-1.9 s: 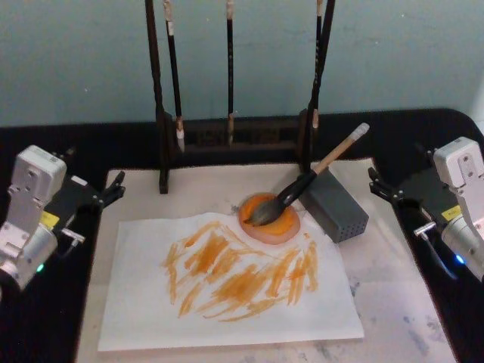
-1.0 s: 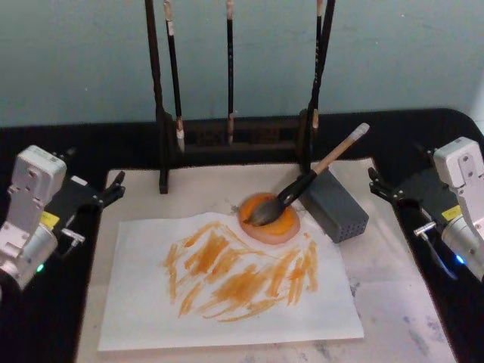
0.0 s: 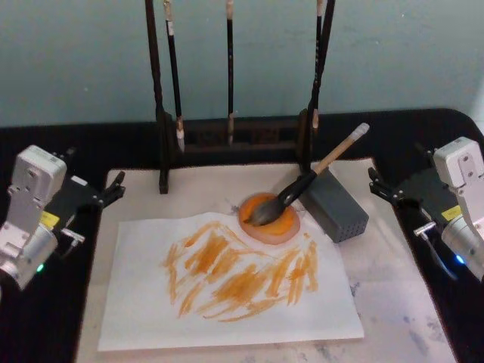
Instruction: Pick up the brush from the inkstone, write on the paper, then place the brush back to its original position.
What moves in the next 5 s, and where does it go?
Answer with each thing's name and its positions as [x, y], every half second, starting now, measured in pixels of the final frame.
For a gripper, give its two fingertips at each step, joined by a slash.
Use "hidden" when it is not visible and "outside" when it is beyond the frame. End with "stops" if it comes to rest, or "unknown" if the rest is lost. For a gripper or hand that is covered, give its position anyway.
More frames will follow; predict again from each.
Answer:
robot's right gripper: [371, 168]/[414, 143] [367, 168]/[410, 144] [357, 160]/[396, 153] [348, 143]/[377, 154] [333, 134]/[359, 150] [329, 134]/[353, 154] [328, 136]/[351, 157] [328, 135]/[351, 155] [330, 137]/[348, 153] [336, 143]/[343, 149] [338, 144]/[342, 148]

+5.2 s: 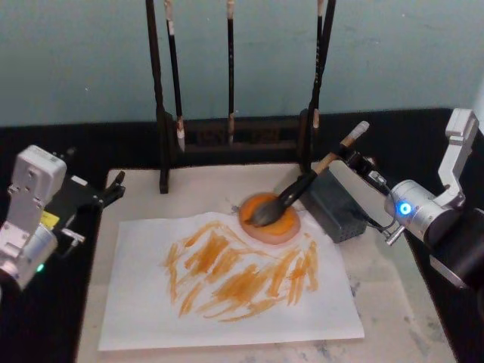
large calligraphy brush: [305, 179] [306, 166] [277, 166] [248, 166] [219, 170] [195, 187] [179, 207] [173, 222] [169, 223] [164, 219] [163, 210]
robot's right gripper: [338, 144]/[342, 148] [337, 126]/[341, 130] [320, 111]/[325, 113] [274, 111]/[280, 111] [227, 121]/[234, 118] [195, 142]/[202, 137] [176, 160]/[183, 154] [166, 178]/[173, 172] [162, 181]/[168, 174] [154, 175]/[160, 168] [151, 168]/[157, 161]

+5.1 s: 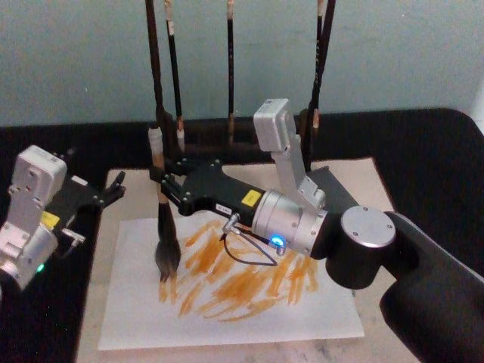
large calligraphy brush: [163, 208] [162, 202] [160, 196] [158, 190] [160, 184] [169, 172] [209, 150] [257, 144] [291, 150] [306, 161] [312, 165]
robot's right gripper: [151, 166]/[157, 160] [147, 156]/[154, 149] [144, 155]/[150, 149] [145, 152]/[152, 145] [146, 149]/[153, 142] [154, 135]/[161, 129] [210, 107]/[218, 102] [269, 98]/[277, 96] [319, 103]/[325, 105] [340, 120]/[344, 124] [345, 127]/[349, 131]

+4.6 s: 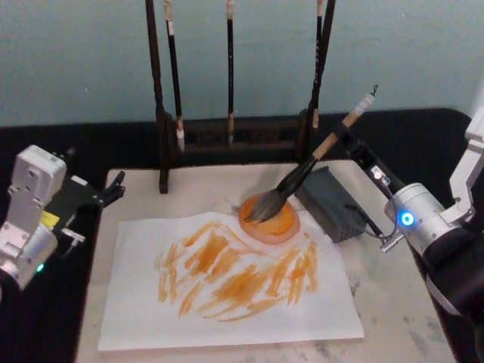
large calligraphy brush: [309, 163] [312, 166] [312, 169] [312, 172] [311, 174] [310, 176] [308, 177] [305, 179] stops
robot's right gripper: [341, 122]/[345, 126] [346, 127]/[350, 132] [348, 133]/[352, 138] [346, 137]/[349, 142] [347, 140]/[350, 145] [346, 144]/[349, 149] [346, 144]/[350, 148] [343, 139]/[352, 151] [339, 134]/[355, 157] [339, 134]/[357, 160] [356, 145]/[373, 171]

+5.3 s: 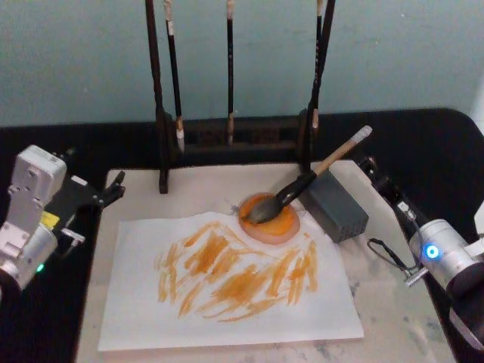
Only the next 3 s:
robot's right gripper: [360, 153]/[380, 176] [339, 169]/[379, 169] [327, 181]/[371, 171] stops

